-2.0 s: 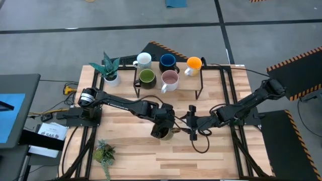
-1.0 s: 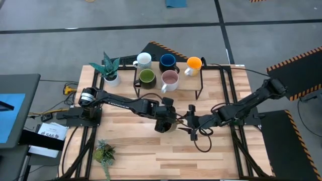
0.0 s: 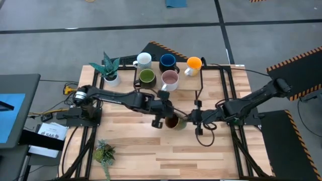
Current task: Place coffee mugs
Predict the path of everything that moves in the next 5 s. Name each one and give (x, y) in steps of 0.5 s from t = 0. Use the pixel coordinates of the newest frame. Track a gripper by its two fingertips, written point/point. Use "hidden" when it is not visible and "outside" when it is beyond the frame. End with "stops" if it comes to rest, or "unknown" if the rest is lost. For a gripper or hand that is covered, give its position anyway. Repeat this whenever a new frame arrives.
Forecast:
olive-brown mug: (176, 122) (181, 108) (186, 95) (192, 82) (192, 81) (191, 80) (187, 80) stops
robot's left gripper: (169, 110)/(169, 112) (151, 113)/(151, 113) (144, 111)/(144, 111) stops
robot's right gripper: (184, 120)/(184, 117) (194, 109)/(194, 107) (201, 88)/(202, 87) (199, 85)/(201, 84) (199, 83)/(201, 83) (198, 84)/(200, 83) (195, 86)/(197, 85) (193, 87)/(195, 86) (194, 88)/(196, 86) (194, 86)/(196, 85) (193, 86)/(199, 83)

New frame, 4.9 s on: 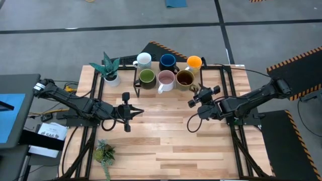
robot's right gripper: (193, 86)/(198, 83) (193, 87)/(200, 82) (195, 87)/(202, 82) (196, 87)/(203, 82) (197, 87)/(204, 82) (198, 86)/(205, 81) (198, 84)/(205, 79) (199, 82)/(206, 77) (200, 80)/(207, 76) (198, 84)/(204, 79) (199, 85)/(205, 80)

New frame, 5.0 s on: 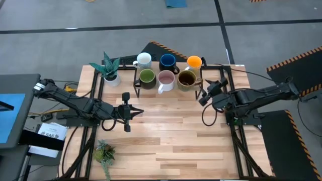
robot's left gripper: (144, 111)/(144, 111) (144, 111)/(144, 111) (141, 110)/(141, 110) (129, 111)/(129, 111) stops
robot's right gripper: (199, 85)/(205, 80) (200, 93)/(205, 87) (209, 97)/(209, 96) (209, 99)/(209, 99) (209, 99)/(209, 99) (209, 101)/(209, 101) (200, 107)/(200, 106) (195, 105)/(195, 105) (198, 105)/(198, 105) (203, 105)/(203, 105) (201, 112)/(201, 112)

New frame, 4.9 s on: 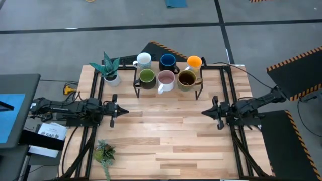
robot's right gripper: (202, 112)/(202, 112) (201, 114)/(201, 113) (201, 114)/(200, 113) (201, 113)/(201, 112) (202, 101)/(202, 101) stops

